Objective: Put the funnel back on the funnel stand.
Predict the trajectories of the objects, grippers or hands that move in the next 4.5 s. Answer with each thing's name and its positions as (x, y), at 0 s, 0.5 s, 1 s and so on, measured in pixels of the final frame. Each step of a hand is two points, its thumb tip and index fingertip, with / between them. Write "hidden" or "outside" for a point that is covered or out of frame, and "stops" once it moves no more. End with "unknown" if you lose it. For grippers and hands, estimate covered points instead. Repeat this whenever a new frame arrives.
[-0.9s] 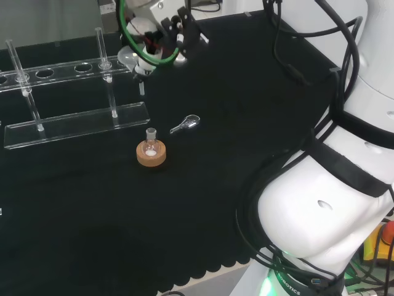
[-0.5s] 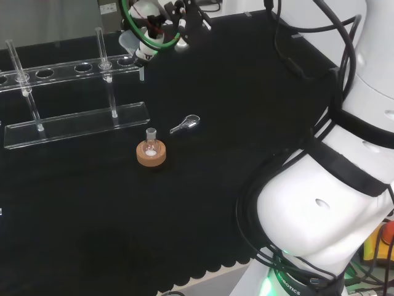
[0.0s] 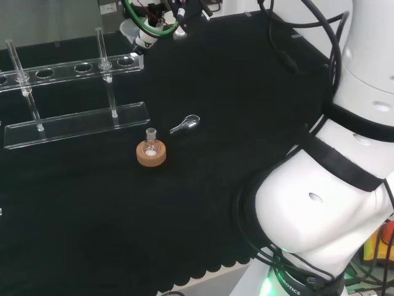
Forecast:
translucent plastic funnel: (138, 39) (126, 24) (121, 26) (123, 31) (126, 35) (128, 39) (131, 42) (126, 57) stops
five-fingered robot hand: (139, 51)/(140, 35) (125, 35)/(128, 20) (121, 37)/(124, 21) (123, 42)/(126, 27) (126, 45)/(128, 30) (128, 48)/(131, 33) (131, 51)/(133, 35) (127, 53)/(131, 39) (126, 56)/(131, 39) (127, 46)/(133, 28)

